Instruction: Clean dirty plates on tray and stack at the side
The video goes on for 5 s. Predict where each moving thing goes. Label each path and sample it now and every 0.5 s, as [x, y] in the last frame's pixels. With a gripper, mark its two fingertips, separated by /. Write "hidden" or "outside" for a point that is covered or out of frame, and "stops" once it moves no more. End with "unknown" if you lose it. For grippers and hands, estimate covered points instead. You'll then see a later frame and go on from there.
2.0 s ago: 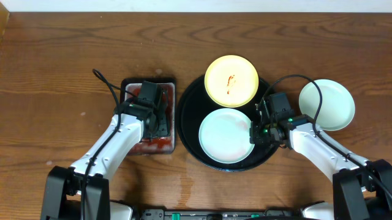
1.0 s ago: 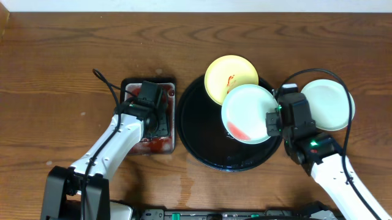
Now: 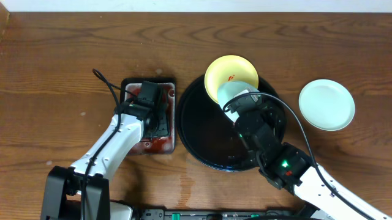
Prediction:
pale green plate: [244, 105] [248, 99] [252, 95] [252, 95] [252, 95] [258, 97] [271, 101] [273, 99] [293, 100] [328, 106] [329, 107]
robot's right gripper: [262, 96]/[262, 96] [266, 87]/[266, 87] [267, 85]/[267, 85] [267, 84]/[267, 84] [267, 84]/[267, 84] [270, 83]/[270, 83] [290, 95]/[290, 95] [293, 95]/[293, 95] [321, 107]/[321, 107] [349, 126]/[349, 126] [345, 127]/[346, 128]

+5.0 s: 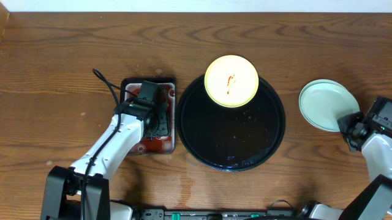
yellow plate: [232, 81] [232, 81] [232, 81] [232, 81] [232, 81] [233, 94] [234, 110] [235, 116] stops
robot's left gripper: [152, 125]/[170, 124] [152, 124]/[170, 123] [152, 124]/[170, 123] [152, 124]/[170, 123] [152, 124]/[170, 123] [152, 124]/[170, 123] [152, 124]/[170, 123] [152, 124]/[170, 122] [152, 124]/[170, 122] [153, 117]/[172, 116] [155, 110]/[172, 109]
robot's right gripper: [345, 127]/[346, 128] [324, 103]/[331, 114] [273, 83]/[286, 84] [253, 79]/[267, 79] [253, 84]/[260, 85] [255, 91]/[255, 91] [261, 113]/[261, 113] [256, 108]/[268, 109] [258, 113]/[265, 113] [258, 113]/[258, 113] [258, 114]/[258, 114]

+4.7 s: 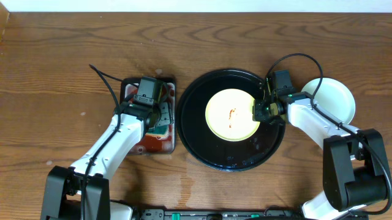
green and yellow sponge: [158, 119] [157, 119] [158, 119] [158, 119] [158, 119] [157, 118] [152, 107] [151, 105] [149, 109] [146, 110] [142, 105]
robot's left gripper: [154, 110]/[173, 109] [157, 114]/[166, 114] [160, 112]/[162, 112] [152, 112]/[168, 110] [160, 114]/[164, 113] [161, 112]/[162, 112] [155, 101]/[156, 101] [152, 99]/[154, 99] [151, 104]/[152, 103] [147, 115]/[148, 115] [142, 99]/[144, 99]

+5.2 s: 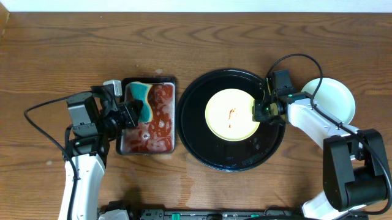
yellow plate: [232, 115] [232, 115] [232, 115] [232, 115] [230, 116] [228, 117] [225, 118] stops
green and yellow sponge: [141, 102] [144, 92] [145, 93] [145, 93] [151, 99] [157, 105] [163, 111] [200, 111] [227, 112] [219, 114] [225, 107]
robot's left gripper: [142, 97]/[143, 97] [145, 89]/[146, 89] [146, 89]/[147, 89] [146, 89]/[147, 89] [146, 89]/[147, 89] [161, 100]/[162, 100] [169, 106]/[170, 106] [217, 103]/[218, 104] [234, 113]/[235, 113] [219, 112]/[220, 112] [233, 104]/[235, 105]
robot's right gripper: [258, 114]/[258, 114] [258, 114]/[258, 114] [258, 114]/[258, 114] [258, 114]/[258, 114] [258, 114]/[258, 114] [256, 115]/[256, 115] [250, 116]/[250, 116] stops

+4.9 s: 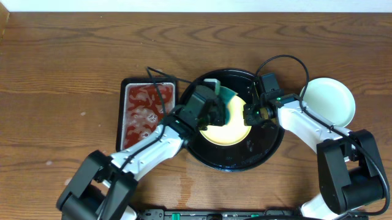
green and yellow sponge: [224, 106] [227, 111] [227, 115] [226, 117] [220, 118] [201, 108] [171, 108] [156, 116] [158, 119] stops
robot's left gripper: [229, 104]/[230, 104] [234, 109]/[235, 110] [216, 116]/[217, 116] [220, 109]/[221, 109] [225, 119]/[226, 120] [207, 105]/[209, 105] [165, 100]/[166, 100] [155, 111]/[163, 111] [148, 116]/[165, 116] [159, 126]/[165, 125] [160, 126]/[165, 125]

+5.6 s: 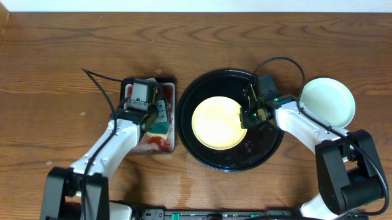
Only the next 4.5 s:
yellow plate: [219, 123] [219, 123] [219, 123] [222, 120] [226, 115] [231, 111] [234, 108] [236, 107] [238, 102] [243, 96]
robot's left gripper: [154, 104]/[171, 103] [162, 107]/[164, 107] [155, 105]/[169, 104] [152, 123]/[173, 122] stops
robot's right gripper: [245, 121]/[245, 121] [245, 121]/[245, 121] [245, 121]/[245, 121] [245, 121]/[245, 121] [242, 114]/[242, 114] [252, 104]/[252, 104] [266, 98]/[266, 98] [258, 98]/[258, 98] [255, 97]/[255, 97] [261, 93]/[261, 93]

